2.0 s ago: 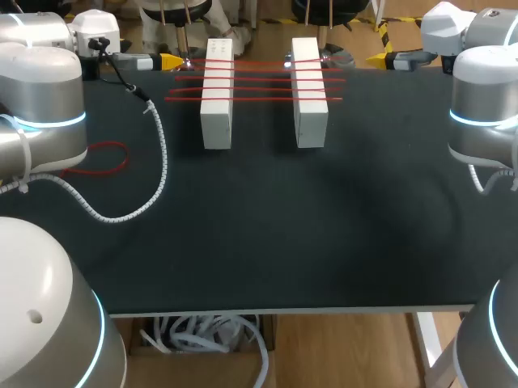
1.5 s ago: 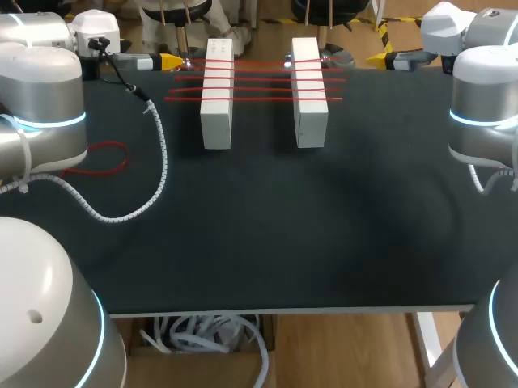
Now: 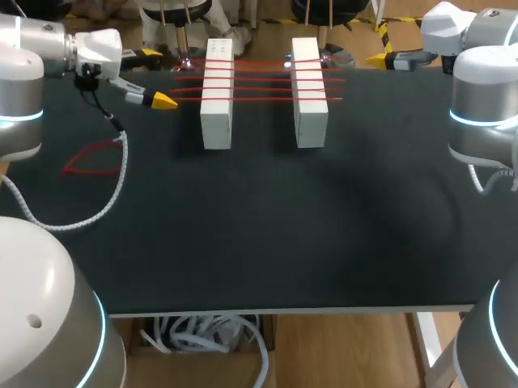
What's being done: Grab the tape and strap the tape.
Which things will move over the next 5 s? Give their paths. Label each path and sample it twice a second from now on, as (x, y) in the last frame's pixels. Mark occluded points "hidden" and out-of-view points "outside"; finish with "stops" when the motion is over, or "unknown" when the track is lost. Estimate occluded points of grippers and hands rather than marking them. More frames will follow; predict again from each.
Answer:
red zip tie: (253, 99) (253, 99) (253, 99) (253, 99) (255, 100) (261, 100) (272, 98) (275, 91) (278, 87) (280, 83) (294, 51)
robot's left gripper: (168, 78) (167, 91) (166, 96) (166, 100) (166, 101) (170, 94) (185, 83) (193, 74) (194, 70) (194, 64) (201, 57)

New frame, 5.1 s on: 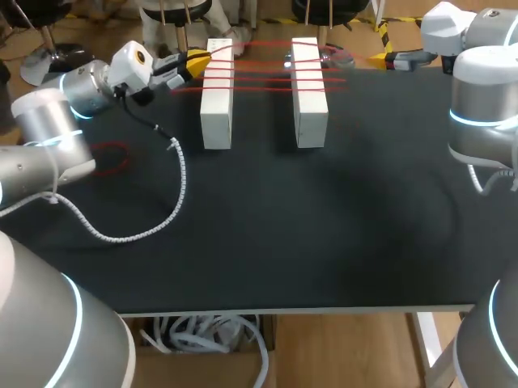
red zip tie: (298, 43) (304, 44) (312, 41) stops
robot's left gripper: (204, 56) (214, 48) stops
robot's right gripper: (394, 41) (394, 41) (394, 41) (394, 41) (416, 33) (429, 55) (423, 70) (424, 75) (412, 64) (412, 60) (415, 56)

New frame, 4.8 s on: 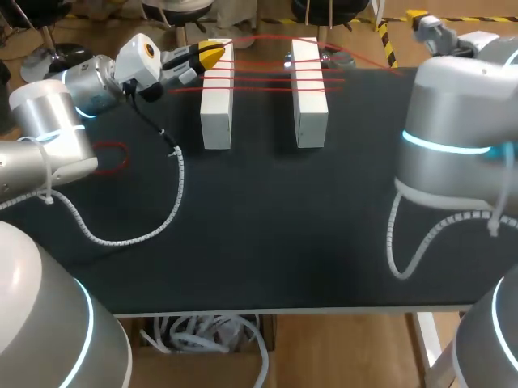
red zip tie: (312, 41) (312, 41) (312, 41) (312, 41) (312, 41) (312, 42) (313, 43) (316, 44) (319, 46) (322, 50) (324, 56)
robot's right gripper: (414, 59) (422, 62) (412, 71) (400, 70) (390, 61) (383, 61) (382, 60) (383, 63) (387, 52) (392, 53) (393, 53)

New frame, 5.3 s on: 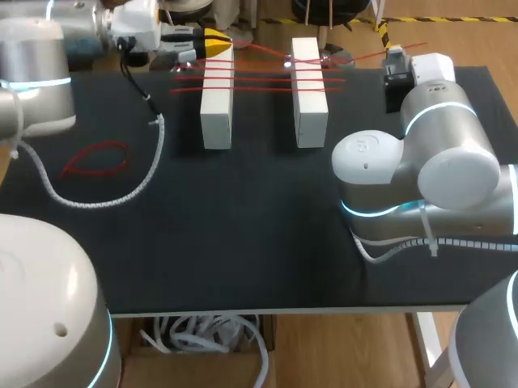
red zip tie: (325, 62) (330, 77) (329, 87) (330, 88) (333, 90) (334, 91) (338, 86) (345, 81) (345, 87) stops
robot's left gripper: (223, 40) (241, 43) (255, 44) (257, 40) (274, 43) (268, 46) stops
robot's right gripper: (393, 53) (393, 53) (393, 53) (393, 53) (393, 53) (393, 53) (394, 52) (409, 52) (410, 58) (413, 52) (415, 49)

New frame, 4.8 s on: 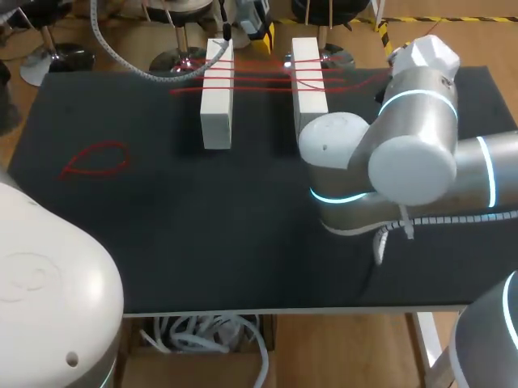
red zip tie: (346, 89) (345, 91) (343, 100) (340, 100) (342, 96) (346, 95) (339, 94) (329, 95) (323, 95) (318, 99) (314, 103)
robot's right gripper: (413, 51) (409, 52) (398, 68) (394, 61) (394, 54) (376, 59) (360, 54) (341, 56) (320, 64) (309, 58) (310, 62)

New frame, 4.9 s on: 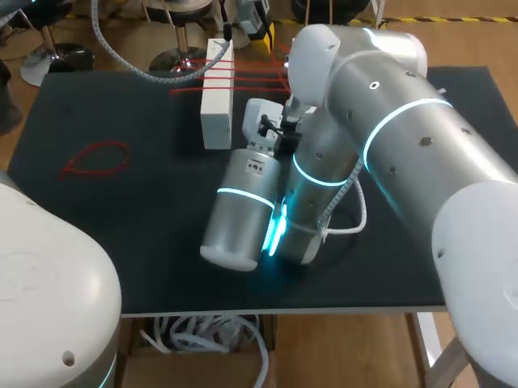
red zip tie: (314, 103) (316, 103) (316, 105) (315, 107) (318, 105) (320, 103) (322, 101) (326, 98) (330, 95) (333, 92) (333, 91)
robot's right gripper: (309, 63) (312, 64) (310, 67) (309, 64) (310, 59) (312, 54) (312, 53) (309, 46) (317, 42) (316, 46) (311, 44)

